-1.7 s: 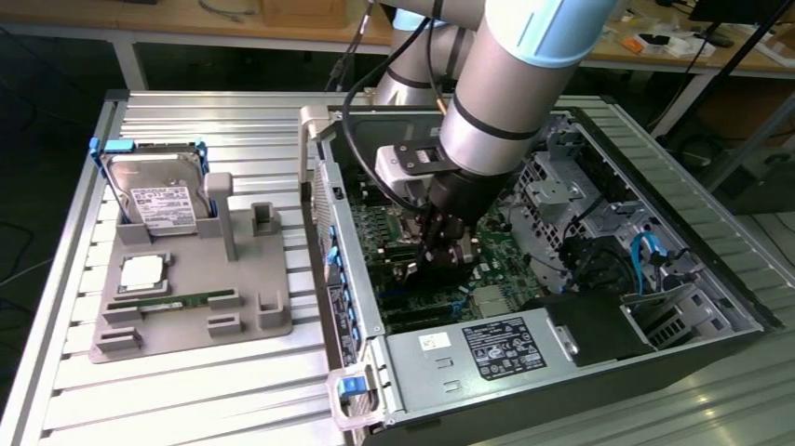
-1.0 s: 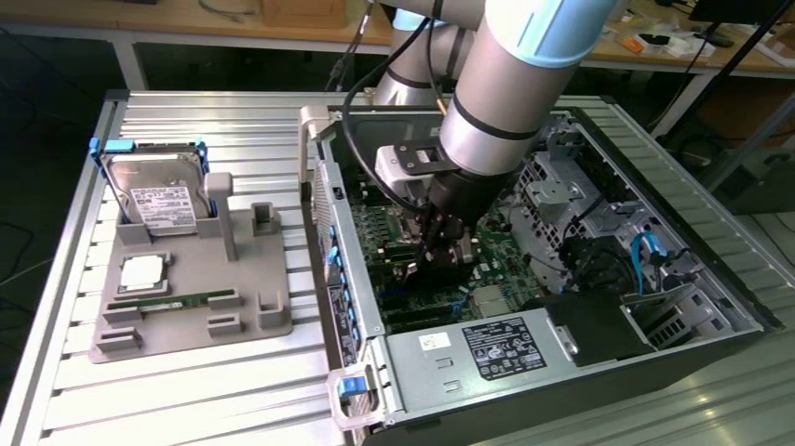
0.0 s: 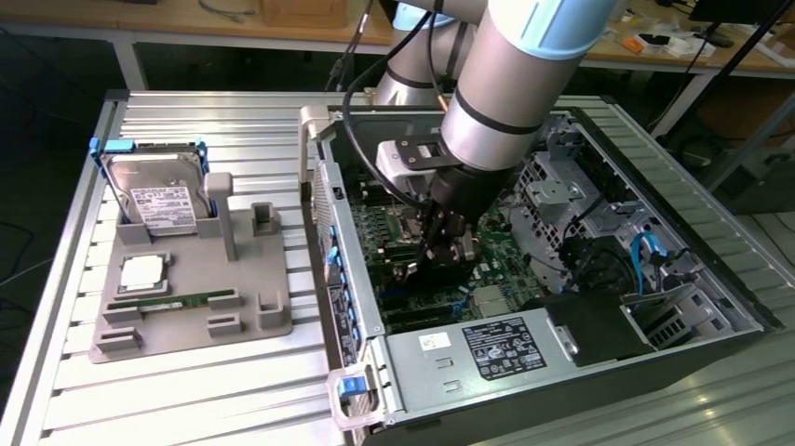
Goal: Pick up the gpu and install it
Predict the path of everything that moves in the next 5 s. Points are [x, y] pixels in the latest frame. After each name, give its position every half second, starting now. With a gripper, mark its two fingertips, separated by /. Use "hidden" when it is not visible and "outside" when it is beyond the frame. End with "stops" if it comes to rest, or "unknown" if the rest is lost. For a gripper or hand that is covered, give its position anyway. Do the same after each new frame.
gripper: [426, 251]/[428, 256] [425, 251]/[427, 256] [420, 252]/[422, 256] [414, 253]/[415, 257] [408, 253]/[410, 258] [403, 254]/[404, 259] [398, 255]/[399, 259] [393, 255]/[395, 260] [388, 256]/[390, 261] [383, 257]/[384, 261] [378, 257]/[380, 262]

